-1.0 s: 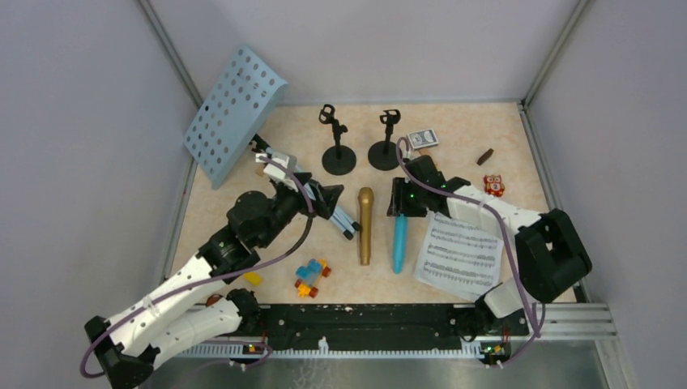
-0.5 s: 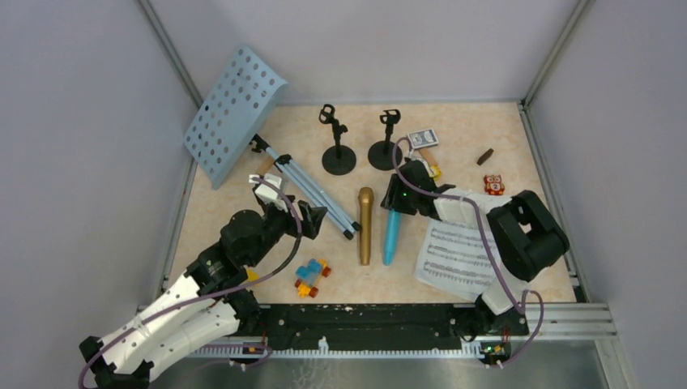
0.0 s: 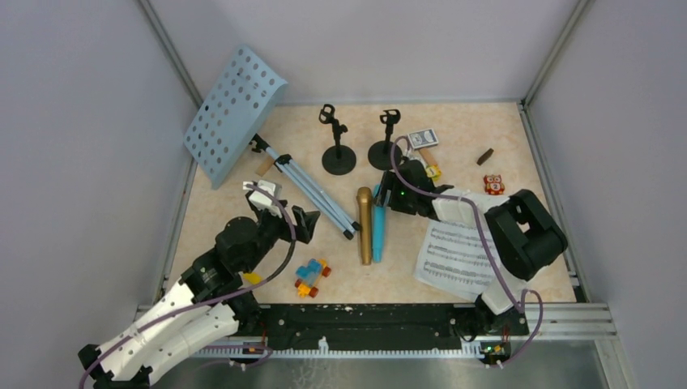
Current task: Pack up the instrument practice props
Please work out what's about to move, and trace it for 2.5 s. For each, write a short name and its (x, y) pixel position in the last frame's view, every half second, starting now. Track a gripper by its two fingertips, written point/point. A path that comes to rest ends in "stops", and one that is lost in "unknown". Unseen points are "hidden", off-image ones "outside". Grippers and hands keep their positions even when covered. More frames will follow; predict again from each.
robot's left gripper: (288, 201)/(319, 211) (274, 211)/(306, 216) (262, 210)/(296, 214) (250, 211)/(284, 212) stops
robot's right gripper: (374, 201)/(394, 206) (388, 206)/(413, 208) (437, 191)/(458, 200) (456, 187)/(481, 190) (452, 204)/(479, 195) (453, 207)/(481, 196)

